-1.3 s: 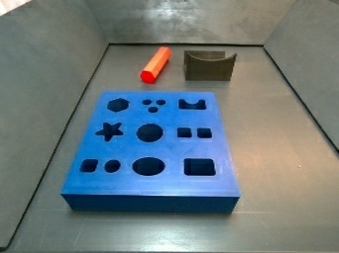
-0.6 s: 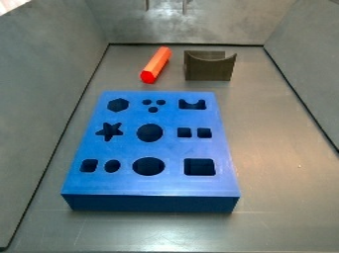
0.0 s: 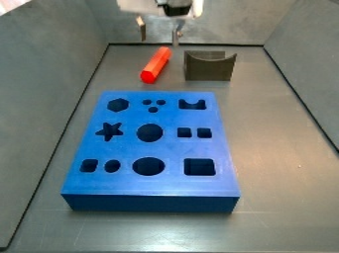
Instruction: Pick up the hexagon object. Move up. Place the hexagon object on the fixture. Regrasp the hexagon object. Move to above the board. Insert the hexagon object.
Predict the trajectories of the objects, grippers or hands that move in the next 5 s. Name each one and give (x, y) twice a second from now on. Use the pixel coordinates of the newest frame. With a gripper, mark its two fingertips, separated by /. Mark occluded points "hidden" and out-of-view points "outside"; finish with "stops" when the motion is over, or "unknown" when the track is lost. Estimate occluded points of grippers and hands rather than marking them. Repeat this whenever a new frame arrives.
red hexagonal peg: (156, 65) (156, 65) (156, 65) (156, 65) (156, 65) (156, 65) (157, 64) (157, 52) (157, 39) (156, 20) (158, 5)
gripper: (175, 47)/(146, 42) (174, 64)/(144, 60) (170, 68)/(140, 65) (168, 73)/(139, 70) (160, 75)/(147, 74) (161, 75)/(148, 74) (161, 75)/(148, 74) (162, 63)/(148, 62) (162, 49)/(148, 48) (162, 29)/(147, 29) (162, 8)/(146, 8)

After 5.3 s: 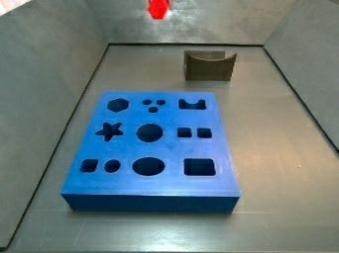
red hexagonal peg: (159, 2) (174, 2) (189, 3) (202, 3) (211, 4) (212, 13) (210, 33) (210, 41) (209, 47) (207, 51) (207, 51)
gripper: (170, 10)/(153, 10) (186, 13)/(169, 13) (199, 14)/(182, 15) (210, 8)/(194, 10) (225, 7)/(208, 8) (224, 11)/(207, 12) (220, 40)/(205, 40) (221, 43)/(206, 43) (232, 46)/(198, 45) (239, 20)/(202, 19) outside

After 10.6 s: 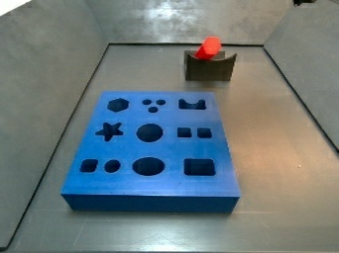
red hexagonal peg: (207, 51) (207, 51) (207, 51) (207, 51) (209, 51) hidden hidden hidden hidden hidden (160, 1)
gripper: outside outside (234, 25)/(198, 24) (231, 48)/(197, 48) (226, 42)/(211, 43) (242, 9)/(225, 9) outside outside outside outside outside

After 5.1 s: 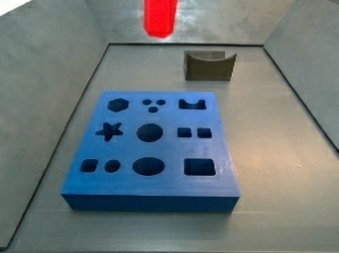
red hexagonal peg: (160, 1) (162, 2) (156, 12) (140, 37) (124, 59) (120, 64) (115, 65) (114, 66) (119, 67) (124, 71) (121, 78)
gripper: outside outside outside (158, 15)/(132, 9) (141, 42)/(119, 35) (132, 51)/(112, 44) (128, 53)/(110, 45) (125, 54)/(107, 46) (128, 57)/(111, 49) (140, 57)/(124, 51) (127, 73)/(112, 66)

